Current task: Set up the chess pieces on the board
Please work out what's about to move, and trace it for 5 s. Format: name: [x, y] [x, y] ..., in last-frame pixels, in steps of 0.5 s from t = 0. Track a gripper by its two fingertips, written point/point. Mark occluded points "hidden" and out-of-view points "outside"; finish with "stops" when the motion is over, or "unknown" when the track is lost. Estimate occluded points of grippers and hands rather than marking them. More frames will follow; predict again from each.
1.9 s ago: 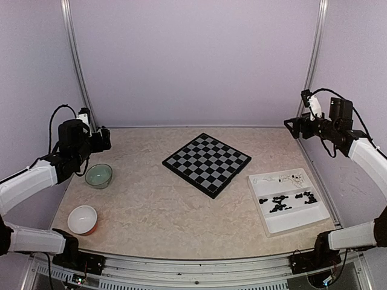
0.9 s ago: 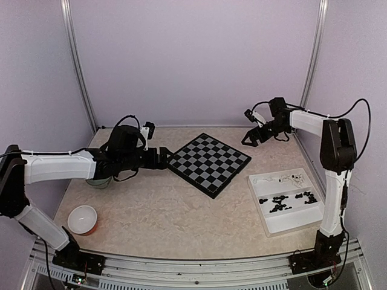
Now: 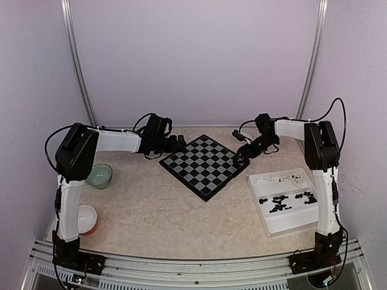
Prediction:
black and grey chessboard: [205, 166] [188, 176] [188, 191] [190, 196] [192, 201] stops
robot's left gripper: [166, 147]/[185, 145] [173, 146]/[189, 147] [179, 162]/[194, 166] [182, 167]/[198, 173] [189, 137]/[205, 143] [205, 156]/[220, 164] [207, 157]/[222, 165] [207, 157]/[222, 164] [207, 158]/[222, 165] [207, 159]/[221, 166] [205, 162]/[220, 169]
robot's right gripper: [234, 163]/[242, 159] [222, 187]/[228, 179] [225, 185]/[230, 174] [246, 175]/[250, 162] [294, 168]/[299, 163] [292, 187]/[296, 184] [281, 181]/[283, 179] [271, 184]/[273, 182] [268, 186]/[269, 185] [268, 187]/[273, 177] [267, 186]/[270, 180]

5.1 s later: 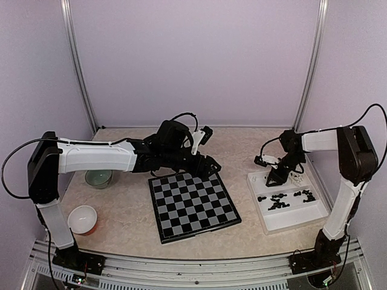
white chess rook: [267, 183] [267, 179] [267, 176] [250, 166] [237, 167] [233, 166] [231, 162] [229, 155] [231, 143] [233, 143] [230, 149]
robot's left gripper: [205, 162]/[220, 169] [206, 162]/[220, 169] [206, 162]/[221, 169] [217, 163]/[229, 166] [230, 164]/[236, 163] [231, 167]/[236, 165] [233, 167]/[235, 166] [225, 152]/[226, 151] [229, 139]/[230, 138] [230, 141]/[231, 140] [221, 145]/[227, 142]
robot's right gripper: [267, 186]/[270, 180] [271, 190]/[274, 184] [273, 188]/[274, 187] [252, 167]/[252, 165] [237, 170]/[237, 169] [237, 171]/[237, 169] [237, 170]/[237, 166] [249, 136]/[249, 135] [235, 141]/[231, 144] [234, 144]/[233, 144] [235, 138]/[235, 138]

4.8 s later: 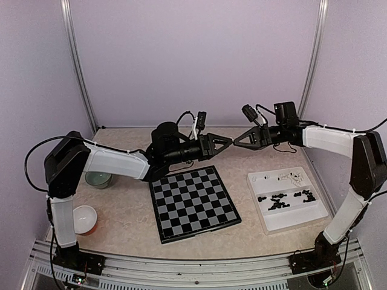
white chess rook: [233, 143] [223, 163] [233, 199] [232, 207] [231, 213] stops
robot's left gripper: [227, 144]/[231, 141] [193, 135]/[201, 132] [168, 126]/[178, 122] [166, 130]/[176, 127] [165, 131]/[175, 128] [166, 132]/[176, 128] [167, 133]/[177, 130] [172, 135]/[182, 133] [182, 137]/[192, 136] [182, 139]/[192, 137] [183, 142]/[194, 141]
robot's right gripper: [235, 142]/[235, 143] [226, 164]/[226, 163] [237, 200]/[236, 198] [234, 210]/[234, 208] [235, 213]/[234, 211] [234, 215]/[233, 213] [234, 218]/[231, 209] [255, 165]/[257, 159] [261, 178]/[263, 175] [254, 179]/[256, 177] [252, 178]/[253, 176]

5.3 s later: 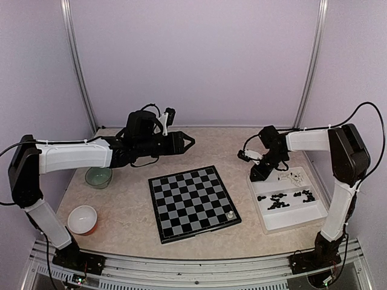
white chess pawn: hidden [255, 178] [255, 178] hidden hidden [237, 186] [233, 197] [228, 208] stops
robot's left gripper: [184, 143]/[194, 142] [185, 145]/[196, 144] [187, 146]/[197, 144] [187, 146]/[197, 145] [188, 146]/[198, 145] [188, 145]/[198, 143] [185, 145]/[195, 144] [184, 146]/[195, 145] [184, 148]/[194, 146] [183, 148]/[193, 147] [195, 156]/[204, 158]
robot's right gripper: [251, 180]/[253, 178] [253, 172]/[256, 169] [255, 176]/[258, 173] [254, 181]/[257, 177] [256, 174]/[257, 173] [235, 193]/[235, 192] [231, 209]/[231, 207] [229, 208]/[229, 205] [228, 209]/[228, 205] [237, 187]/[238, 180] [285, 177]/[290, 174]

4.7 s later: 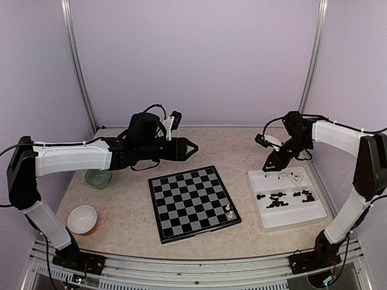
white chess knight: [294, 181] hidden hidden hidden hidden hidden [244, 173] [243, 173] [243, 174] [242, 178] [239, 174]
small white chess piece: [284, 177] [284, 177] [284, 178] [284, 178] [279, 178] [266, 177] [252, 175] [246, 175] [246, 175] [246, 180] [244, 176]
robot's left gripper: [187, 148]/[197, 148] [195, 162]/[205, 165] [197, 160]/[207, 163] [198, 162]/[208, 164] [210, 158]/[219, 160] [224, 160]/[233, 160] [234, 168]/[241, 167] [240, 173]/[245, 172] [242, 174]/[243, 174] [236, 177]/[237, 176] [233, 171]/[234, 170]
robot's right gripper: [263, 170]/[267, 166] [293, 177]/[297, 174] [295, 185]/[299, 182] [295, 184]/[297, 182] [285, 174]/[287, 173] [262, 172]/[263, 170] [248, 175]/[248, 173] [246, 178]/[247, 175] [244, 178]/[245, 175] [243, 174]/[245, 165] [247, 181]/[249, 172]

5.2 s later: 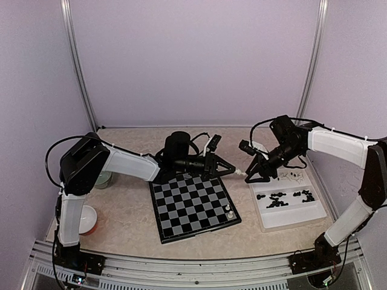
white chess knight: [238, 172] [238, 173] [235, 175] [219, 188] hidden hidden hidden hidden [221, 216] stops
small white chess piece: [244, 174] [243, 175] [244, 176] [252, 177] [252, 176] [253, 176] [253, 175] [253, 175] [245, 167] hidden [232, 166]
robot's left gripper: [233, 171]/[234, 170] [234, 172]/[235, 171] [231, 174]/[232, 173] [214, 191]/[217, 193] [217, 212]/[219, 214] [223, 213]/[225, 215] [221, 216]/[223, 218] [220, 213]/[225, 219] [215, 176]/[224, 178] [229, 167]/[236, 166] [226, 164]/[233, 163]
robot's right gripper: [246, 181]/[247, 173] [244, 181]/[244, 176] [246, 180]/[246, 179] [254, 181]/[254, 180] [254, 180]/[255, 179] [255, 180]/[256, 179] [255, 180]/[256, 178] [255, 180]/[256, 178] [248, 170]/[248, 169] [234, 167]/[234, 165] [234, 169]/[234, 167]

